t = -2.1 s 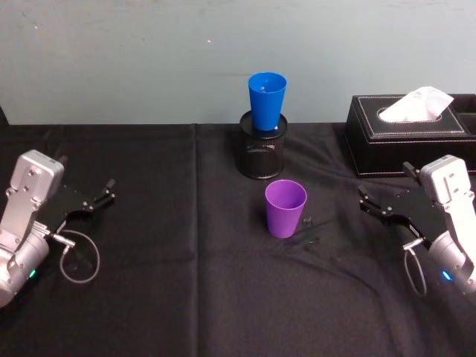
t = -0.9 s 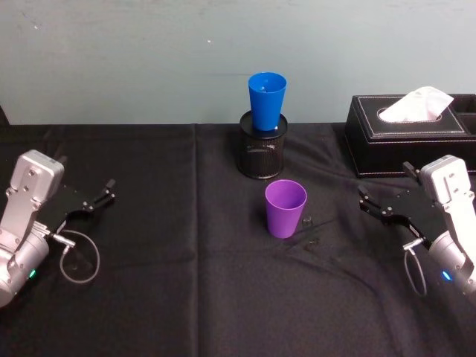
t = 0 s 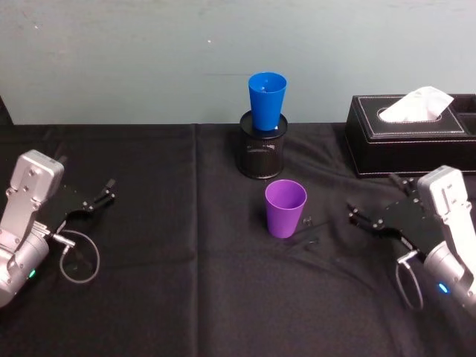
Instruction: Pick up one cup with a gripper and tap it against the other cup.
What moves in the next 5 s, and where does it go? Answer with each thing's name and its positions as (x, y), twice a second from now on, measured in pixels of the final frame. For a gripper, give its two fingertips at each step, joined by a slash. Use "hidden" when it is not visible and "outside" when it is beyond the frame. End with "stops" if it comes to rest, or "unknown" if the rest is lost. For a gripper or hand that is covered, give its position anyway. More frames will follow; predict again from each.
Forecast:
purple plastic cup: (285, 208) (285, 208) (285, 208) (285, 208) (285, 207) (286, 200) (294, 174) (298, 161) stops
robot's right gripper: (351, 202)/(391, 178) (312, 222)/(347, 197) (278, 220)/(310, 195) (263, 211)/(295, 187) (261, 208)/(290, 187) (266, 198)/(290, 180) (274, 167)/(300, 150) (275, 155)/(302, 139) stops

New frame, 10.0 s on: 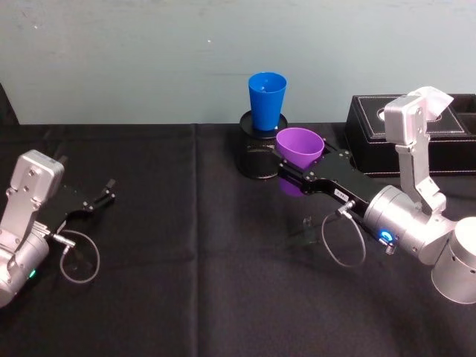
purple plastic cup: (298, 160) (298, 160) (297, 159) (290, 151) (274, 133) (271, 124) stops
robot's right gripper: (275, 155)/(302, 139) (275, 155)/(302, 139) (275, 155)/(302, 139) (267, 144)/(294, 129) (251, 125)/(278, 112) (252, 116)/(279, 106) stops

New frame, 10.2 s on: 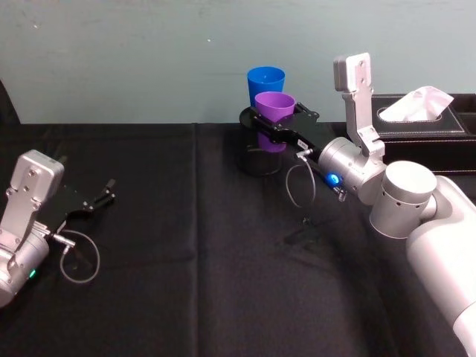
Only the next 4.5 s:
purple plastic cup: (274, 121) (274, 121) (274, 121) (276, 135) (278, 170) (278, 199) (275, 209) stops
robot's right gripper: (253, 112)/(280, 103) (253, 112)/(280, 103) (253, 112)/(280, 103) (253, 117)/(280, 108) (260, 173)/(286, 160) (258, 200)/(283, 184) (253, 202)/(285, 181) (270, 173)/(309, 154) (327, 151)/(371, 141) (333, 150)/(377, 139)

